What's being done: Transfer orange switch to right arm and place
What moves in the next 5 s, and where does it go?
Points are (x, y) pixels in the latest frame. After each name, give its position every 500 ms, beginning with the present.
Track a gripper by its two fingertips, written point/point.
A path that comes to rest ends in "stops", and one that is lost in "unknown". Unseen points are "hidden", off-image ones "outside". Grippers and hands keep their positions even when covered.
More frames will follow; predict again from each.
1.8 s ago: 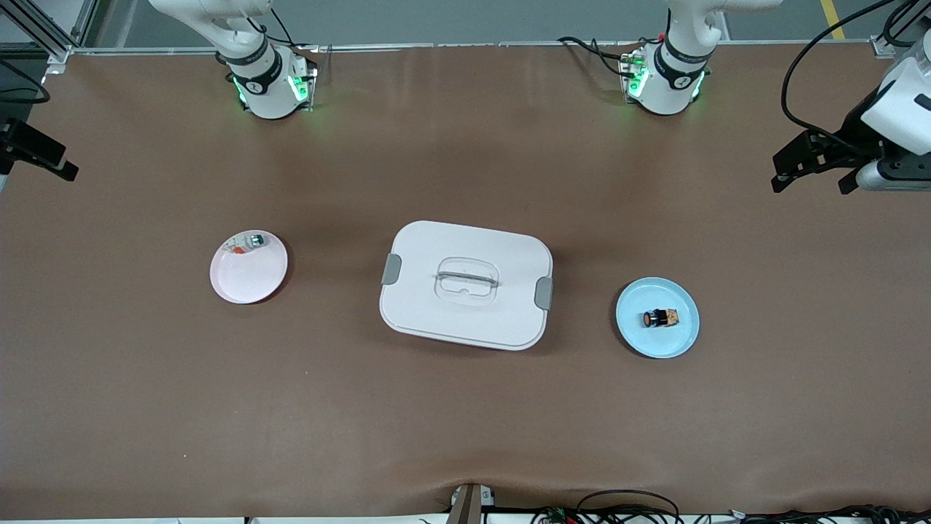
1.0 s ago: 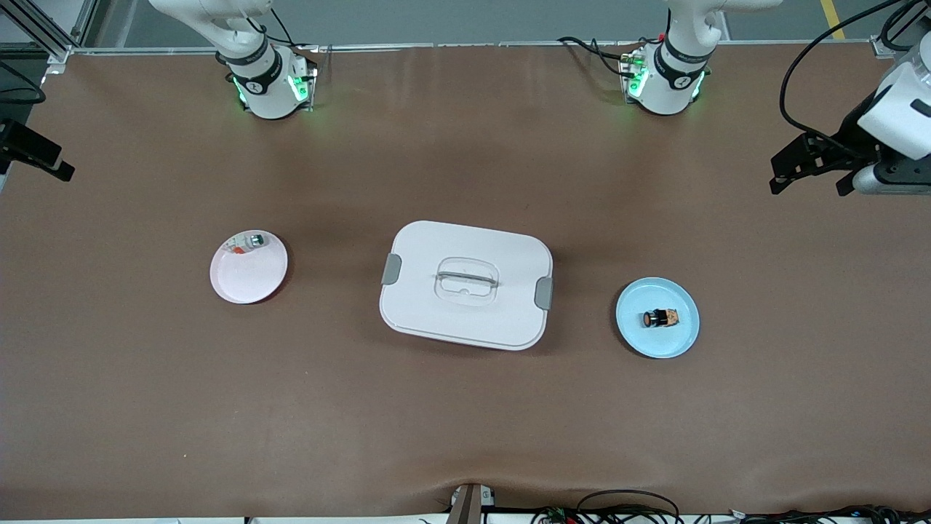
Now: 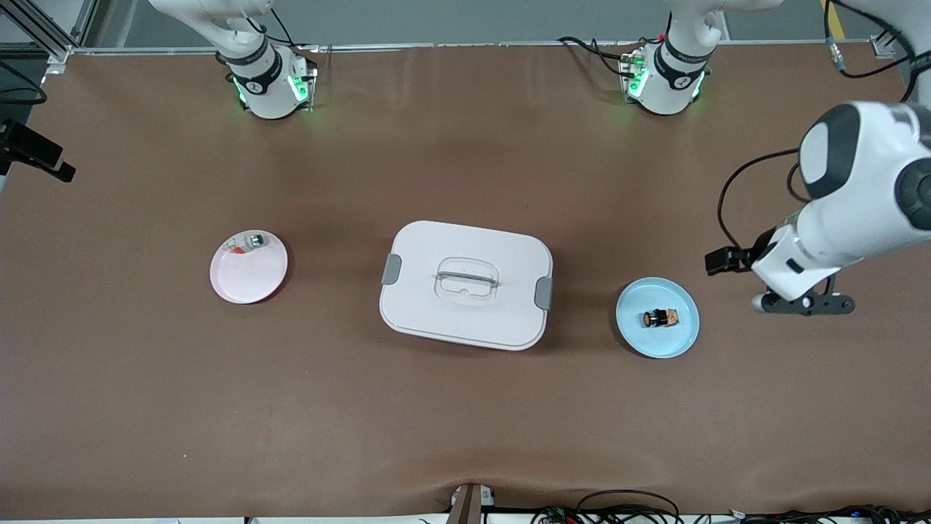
robot's left gripper: (711, 271)/(761, 272) (680, 304)/(726, 306) (666, 312)/(710, 314) (658, 319)/(700, 321) (651, 323)/(692, 323) (646, 319)/(685, 318) (643, 317)/(682, 317) (643, 318)/(681, 317) (641, 321)/(679, 319) (641, 322)/(678, 320) (644, 324)/(671, 320)

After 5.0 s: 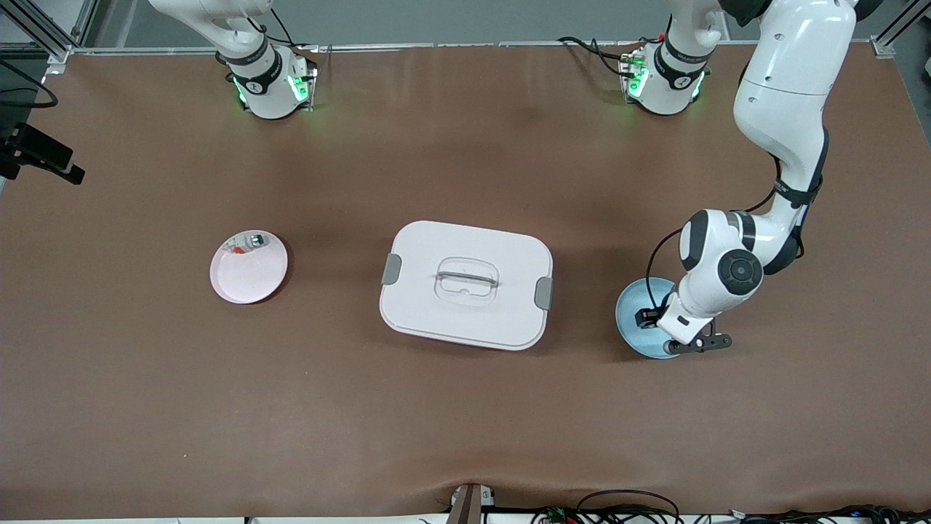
black and orange switch: (658, 317) (660, 316) (665, 308) (677, 283) (685, 253) (663, 223) (607, 183) (531, 150) (473, 146) (445, 168) (426, 186)
robot's left gripper: (644, 324)/(671, 320) (645, 327)/(673, 323) (657, 316)/(686, 312) (672, 286)/(704, 281) (677, 256)/(711, 250) (658, 234)/(690, 225) (597, 189)/(626, 175) (522, 161)/(551, 143) (462, 159)/(487, 137) (430, 183)/(448, 154) (417, 217)/(426, 184)
robot's right gripper: (19, 174)/(79, 178) (19, 174)/(79, 178) (19, 174)/(79, 178) (18, 175)/(78, 179) (7, 174)/(66, 180) (7, 172)/(60, 178) (49, 174)/(98, 176) (143, 201)/(180, 200) (207, 189)/(234, 182) (286, 138)/(314, 120) (331, 146)/(370, 126)

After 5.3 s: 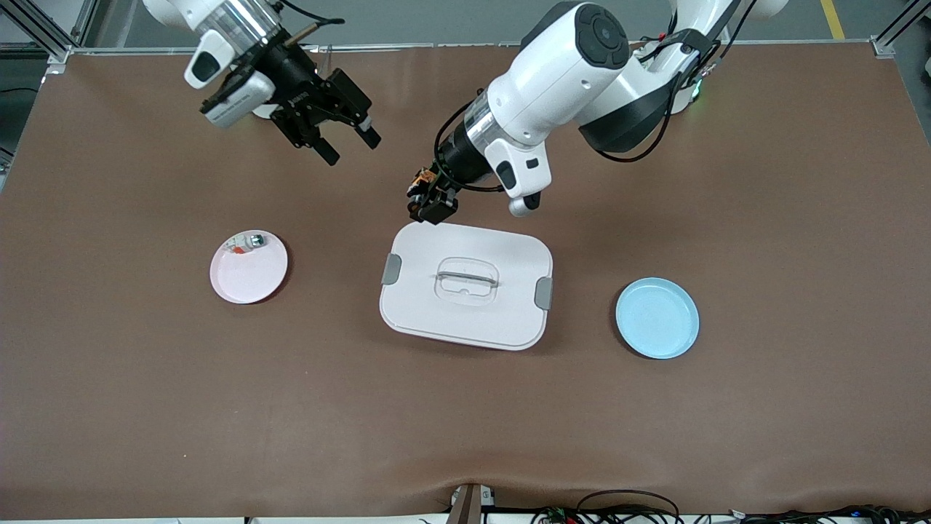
robot's left gripper: (415, 216)/(424, 183) (406, 207)/(416, 174) (405, 206)/(415, 173) (405, 206)/(415, 173) (406, 206)/(417, 174) (407, 207)/(417, 174) (406, 207)/(417, 174) (406, 207)/(416, 174) (402, 205)/(417, 166) (401, 204)/(417, 162) (417, 213)/(431, 170)
robot's right gripper: (338, 161)/(377, 146) (355, 175)/(394, 161) (369, 181)/(406, 165) (388, 190)/(425, 173) (396, 189)/(426, 176) (398, 191)/(427, 179) (404, 193)/(427, 184) (411, 191)/(426, 185) (412, 192)/(426, 187) stops

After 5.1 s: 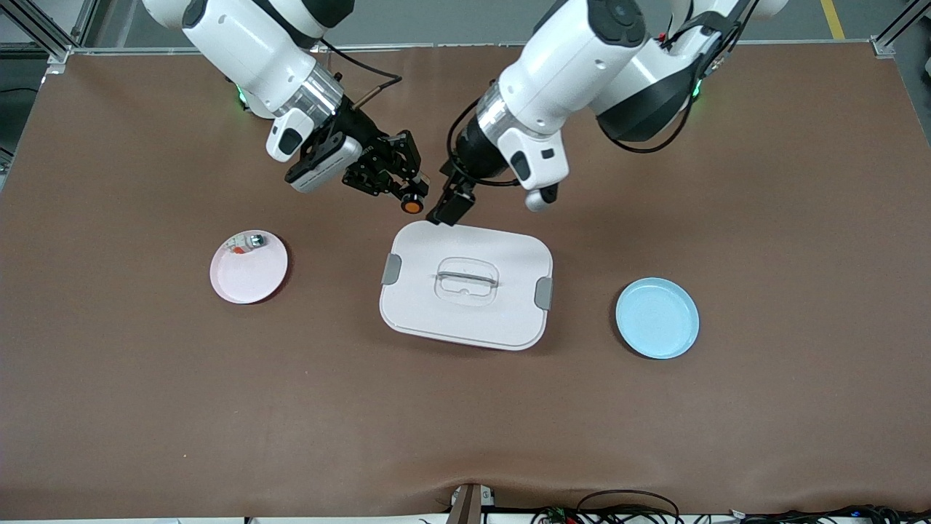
black and orange switch: (412, 196) (392, 204) (344, 213) (297, 222) (249, 231) (245, 241) (244, 251) (242, 261) (247, 266) (252, 270) (252, 272)
robot's left gripper: (429, 218)/(442, 174) (495, 225)/(499, 176) (570, 224)/(570, 176) (627, 215)/(634, 169) (685, 224)/(707, 182) (717, 225)/(759, 199) (737, 227)/(787, 208) (769, 229)/(832, 228) (789, 236)/(854, 241) (783, 239)/(847, 244) (788, 238)/(854, 241)
robot's right gripper: (411, 200)/(426, 192) (388, 209)/(403, 198) (333, 217)/(346, 204) (264, 232)/(274, 216) (242, 238)/(249, 223) (237, 252)/(243, 238) (235, 259)/(240, 245) (240, 270)/(244, 257) (246, 273)/(250, 260) (252, 278)/(256, 265) (252, 281)/(256, 267)

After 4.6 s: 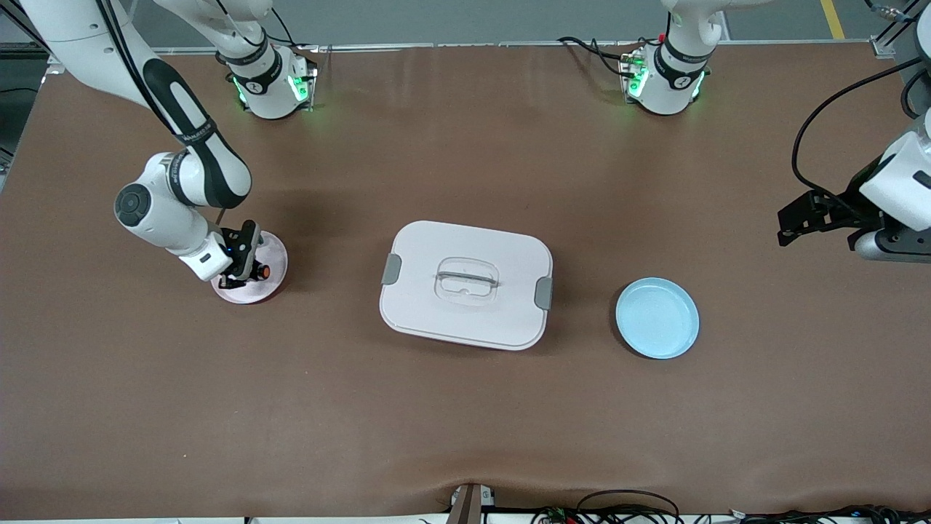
robot's left gripper: (783, 241)/(848, 245) (788, 236)/(855, 239) (780, 216)/(845, 219) (788, 197)/(853, 197) (792, 195)/(856, 194) (792, 201)/(857, 201) (790, 211)/(853, 211) stops
robot's right gripper: (253, 279)/(257, 266) (250, 284)/(256, 264) (246, 287)/(255, 252) (237, 276)/(246, 239) (225, 267)/(239, 229) (193, 255)/(212, 218) (153, 243)/(181, 207) (113, 227)/(158, 206) (76, 220)/(127, 212) (52, 186)/(106, 180) (33, 170)/(89, 165)

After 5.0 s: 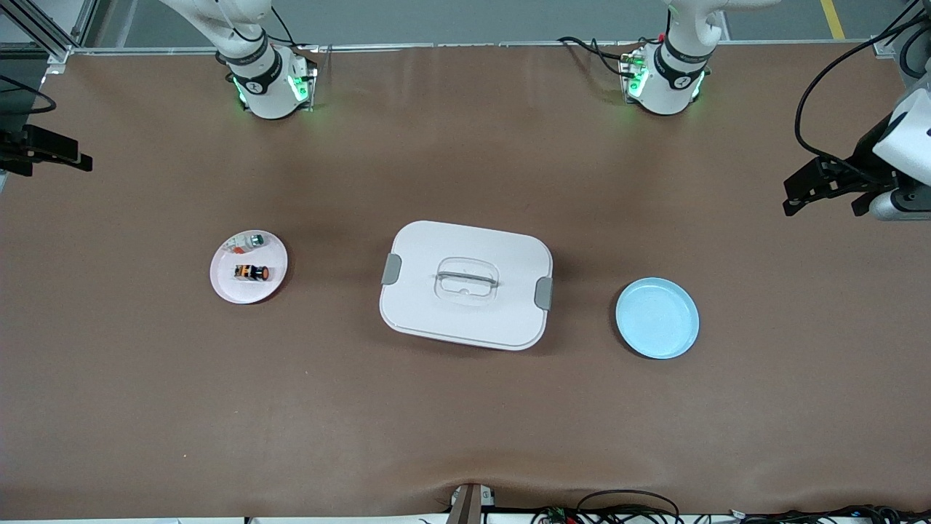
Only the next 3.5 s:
robot's right gripper: (34, 170)/(90, 165) (25, 173)/(85, 169) (36, 175)/(95, 181) (60, 173)/(113, 181) (45, 164)/(101, 166) stops

